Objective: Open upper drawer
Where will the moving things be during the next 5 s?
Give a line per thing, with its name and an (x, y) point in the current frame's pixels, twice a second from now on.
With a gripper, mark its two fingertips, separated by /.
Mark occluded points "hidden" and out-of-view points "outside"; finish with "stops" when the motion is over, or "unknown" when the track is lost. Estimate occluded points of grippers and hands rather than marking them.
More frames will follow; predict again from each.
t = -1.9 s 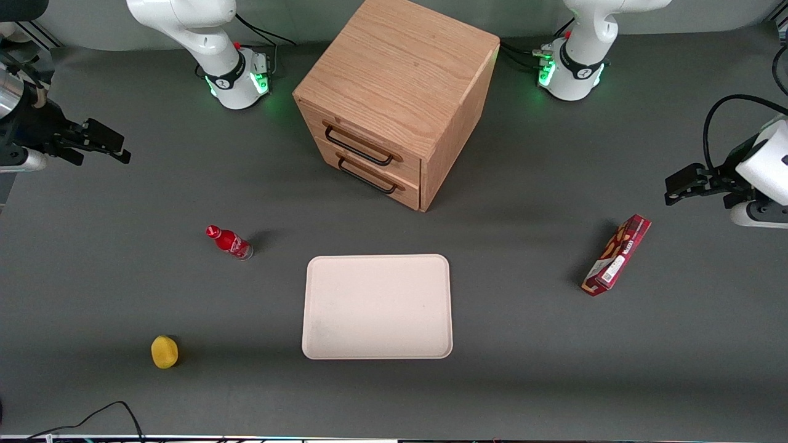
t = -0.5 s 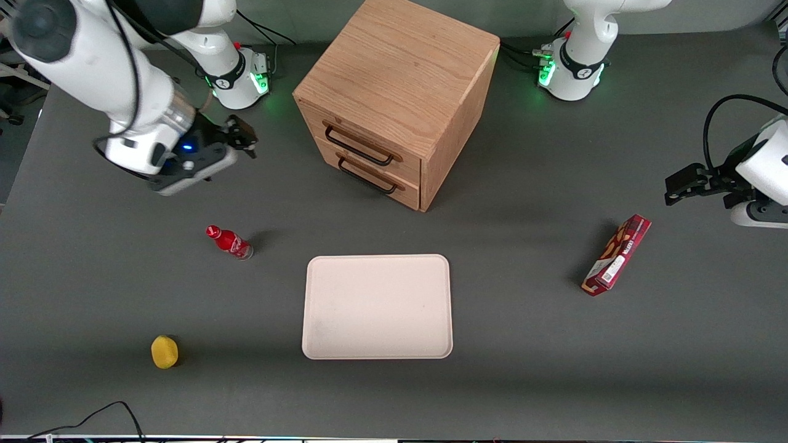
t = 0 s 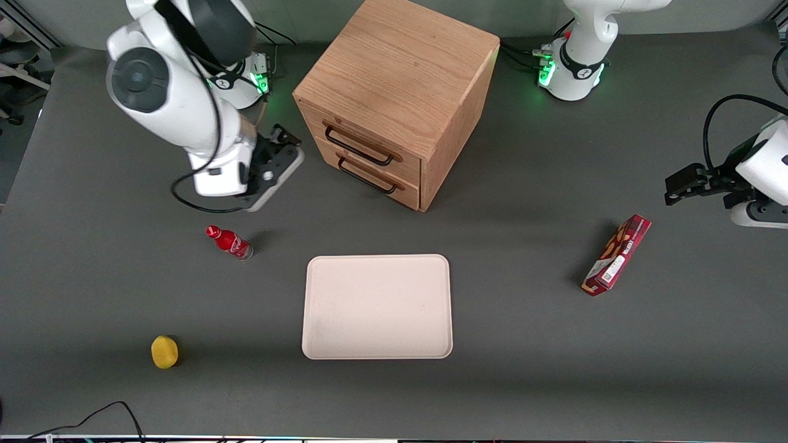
gripper: (266, 193)/(296, 160) (307, 186)/(327, 150) (321, 176)/(339, 140) (331, 175)/(348, 140) (342, 175)/(359, 140) (347, 176)/(363, 142) (348, 179)/(364, 144) (349, 181)/(365, 147) (350, 184)/(366, 150) stops

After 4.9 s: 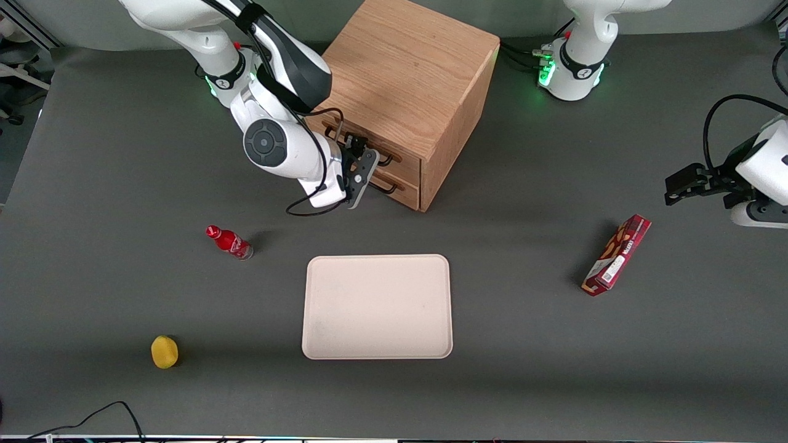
wooden upper drawer with black handle: (387, 106) (382, 112) (375, 123) (369, 133) (363, 143) (357, 152) (353, 160) (348, 167) (343, 173) (340, 179) (337, 182)
gripper: (349, 187)/(365, 154) (345, 197)/(362, 163) (339, 212)/(356, 179) (328, 224)/(347, 191) (319, 232)/(338, 200) (311, 240)/(329, 207) (307, 249)/(326, 216) (301, 259)/(320, 227) (292, 269)/(313, 236) (284, 272)/(304, 239) (280, 274)/(300, 241)

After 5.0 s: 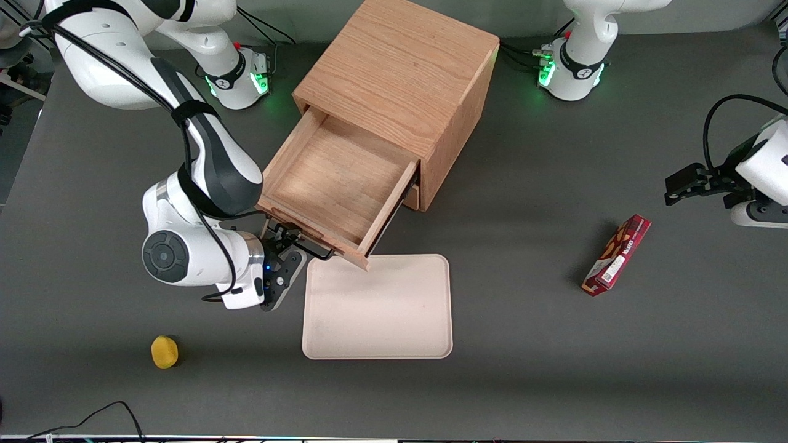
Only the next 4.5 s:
gripper: (280, 274)/(300, 241) (277, 276)/(297, 243) (272, 274)/(293, 241) (268, 265)/(289, 230) (229, 235)/(255, 195) (136, 195)/(175, 157) (101, 141)/(148, 118) (74, 139)/(121, 126) (73, 144)/(120, 131) (73, 168)/(119, 156)

